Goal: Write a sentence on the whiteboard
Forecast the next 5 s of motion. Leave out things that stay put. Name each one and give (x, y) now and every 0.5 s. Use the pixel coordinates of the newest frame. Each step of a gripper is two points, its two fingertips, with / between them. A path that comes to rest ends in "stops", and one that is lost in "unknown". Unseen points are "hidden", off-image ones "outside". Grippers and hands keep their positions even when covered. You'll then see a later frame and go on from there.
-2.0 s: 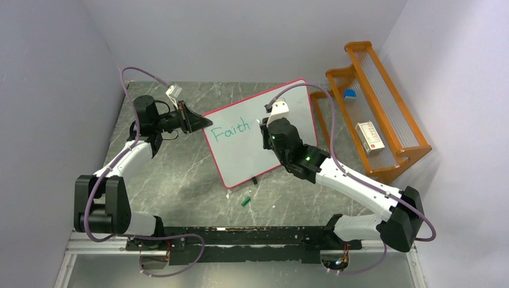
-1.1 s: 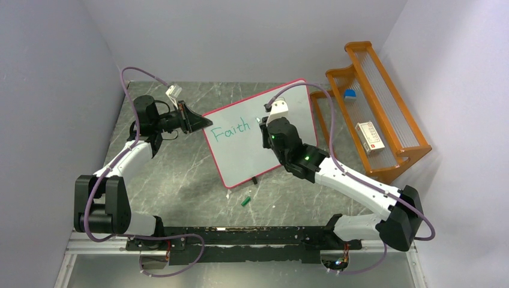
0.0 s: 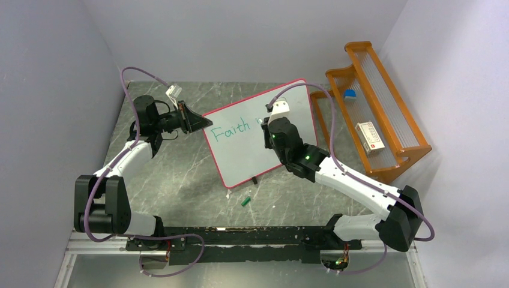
white marker pen with green tip: (266, 126) (267, 127) (268, 128) (267, 128) (267, 125) (268, 124) (270, 125) (270, 127) (272, 128) (276, 126) (280, 122)
robot's right gripper: (266, 128)/(267, 128) (267, 130)/(268, 129) (268, 132)/(269, 132) (267, 131)/(269, 131) (267, 128)/(268, 128) (268, 126)/(270, 126) (269, 127)/(270, 127) (270, 130)/(272, 130) (271, 131)/(272, 131) (277, 127)/(279, 127) (280, 123)/(281, 123)

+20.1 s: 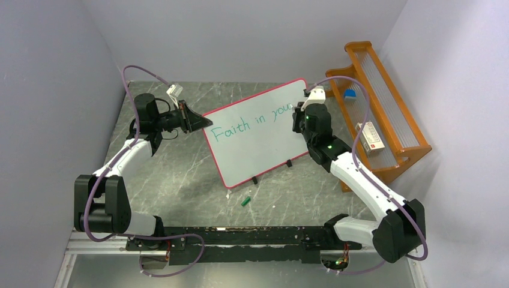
white marker pen with green tip: (297, 111) (297, 111) (299, 115) (299, 113) (298, 111) (299, 110) (302, 109) (299, 119) (281, 139) (262, 157) (247, 165)
robot's right gripper: (296, 114)/(297, 114) (296, 114)/(297, 114) (297, 118)/(298, 118) (296, 117)/(298, 117) (296, 113)/(298, 113) (297, 112)/(299, 112) (300, 112)/(302, 112) (301, 118)/(302, 118) (279, 141)/(280, 141) (261, 159)/(262, 159) (247, 163)/(248, 162)

